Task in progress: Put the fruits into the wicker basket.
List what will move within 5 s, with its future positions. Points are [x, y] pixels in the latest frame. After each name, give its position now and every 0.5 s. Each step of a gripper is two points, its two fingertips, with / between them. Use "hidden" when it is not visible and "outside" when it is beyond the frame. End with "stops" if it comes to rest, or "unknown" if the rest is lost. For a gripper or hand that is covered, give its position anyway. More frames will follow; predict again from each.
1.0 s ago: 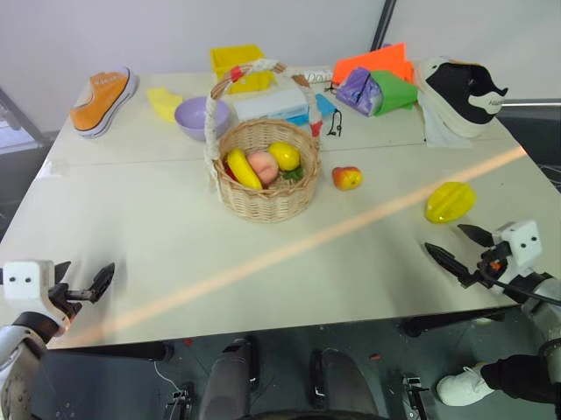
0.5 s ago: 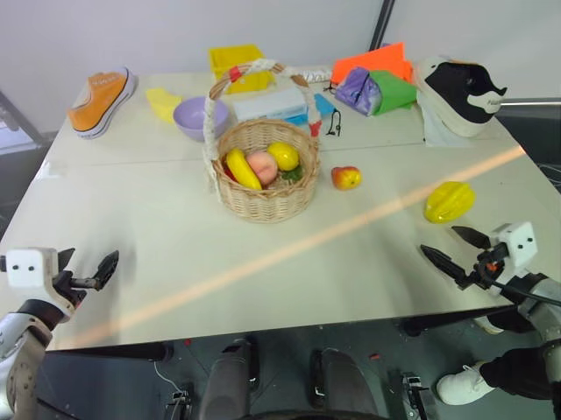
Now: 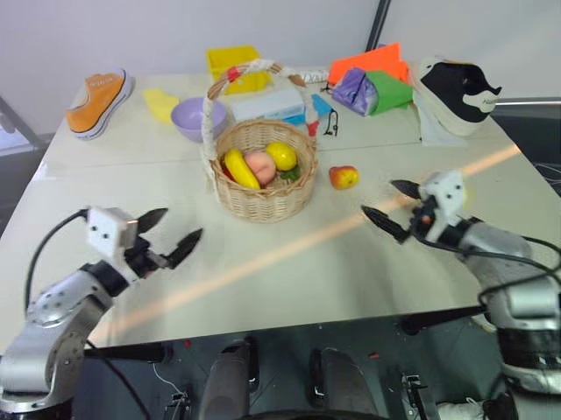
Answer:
red-yellow apple: [346, 178] [346, 178] [315, 164] [284, 151] [264, 179] [272, 186] [272, 186] [272, 186] [261, 187] hidden [259, 186]
yellow starfruit: [450, 202] [450, 202] [450, 202] [450, 202] [450, 202] [450, 202] [448, 202] [451, 194] [320, 147] [247, 148] [279, 163]
left gripper: [168, 208]/[203, 228] [214, 213]/[245, 241] [207, 208]/[238, 236] [199, 202]/[231, 230] [203, 191]/[237, 220] [282, 197]/[310, 235] [306, 212]/[330, 252] [299, 214]/[323, 254] [215, 189]/[245, 218] [204, 187]/[237, 216] [220, 183]/[252, 213]
right gripper: [360, 206]/[389, 181] [334, 179]/[359, 168] [304, 172]/[326, 154] [273, 164]/[294, 140] [251, 162]/[278, 129] [401, 192]/[437, 176] [438, 196]/[461, 189] [439, 196]/[462, 186] [317, 163]/[337, 142] [246, 158]/[272, 129] [296, 128]/[323, 108]

